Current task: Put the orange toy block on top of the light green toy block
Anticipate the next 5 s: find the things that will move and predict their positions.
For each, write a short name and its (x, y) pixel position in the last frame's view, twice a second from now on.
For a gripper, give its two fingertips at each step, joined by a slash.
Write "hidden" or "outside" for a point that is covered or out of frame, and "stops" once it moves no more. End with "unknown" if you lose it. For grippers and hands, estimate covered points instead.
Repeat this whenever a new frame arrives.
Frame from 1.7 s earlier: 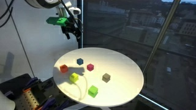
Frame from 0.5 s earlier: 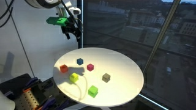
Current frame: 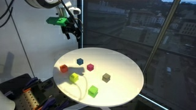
gripper: (78, 41)/(69, 39) (78, 42)/(69, 40) (75, 43)/(66, 40) (73, 46)/(64, 43) (73, 45)/(65, 42) (72, 45)/(64, 42) (73, 46)/(64, 44) (72, 48)/(64, 46) (70, 52)/(62, 50) stops

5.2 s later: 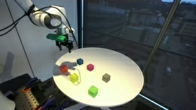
gripper: (70, 53)/(61, 51) (69, 54)/(61, 52) (70, 55)/(61, 53) (68, 57)/(60, 56) (67, 60)/(59, 58) (67, 61)/(59, 59) (67, 62)/(59, 60) (67, 64)/(59, 62) (67, 66)/(59, 63) stops

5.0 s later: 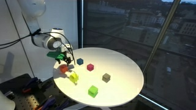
orange toy block: (64, 68) (64, 68) (64, 69) (64, 69) (64, 69) (65, 69) (65, 69) (64, 70) (65, 68) (67, 66) (67, 64)
gripper: (68, 66)/(60, 64) (69, 67)/(61, 65) (69, 68)/(61, 66) (68, 68)/(63, 66) (69, 68)/(61, 66) (68, 68)/(63, 67) (67, 68)/(63, 67) (67, 69)/(63, 67) (68, 67)/(63, 66) (69, 65)/(65, 64) (70, 63)/(65, 62)

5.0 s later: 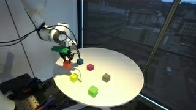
orange toy block: (67, 64) (68, 64) (69, 63) (68, 64) (69, 66) (70, 67) (70, 69) (71, 70) (72, 70) (73, 70) (73, 71)
gripper: (70, 63)/(65, 62) (70, 62)/(66, 61) (71, 62)/(67, 61) (71, 63)/(66, 62) (72, 65)/(67, 63) (73, 66)/(68, 64) (73, 67)/(68, 66) (74, 69)/(69, 67) (75, 69)/(70, 67) stops

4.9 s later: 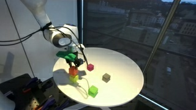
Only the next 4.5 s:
gripper: (76, 69)/(71, 68) (76, 71)/(71, 69) (76, 71)/(71, 69) (78, 71)/(70, 68) (78, 71)/(70, 68) (78, 69)/(69, 66) (76, 67)/(67, 64) (73, 65)/(65, 62) (71, 65)/(63, 62) (70, 65)/(62, 62)

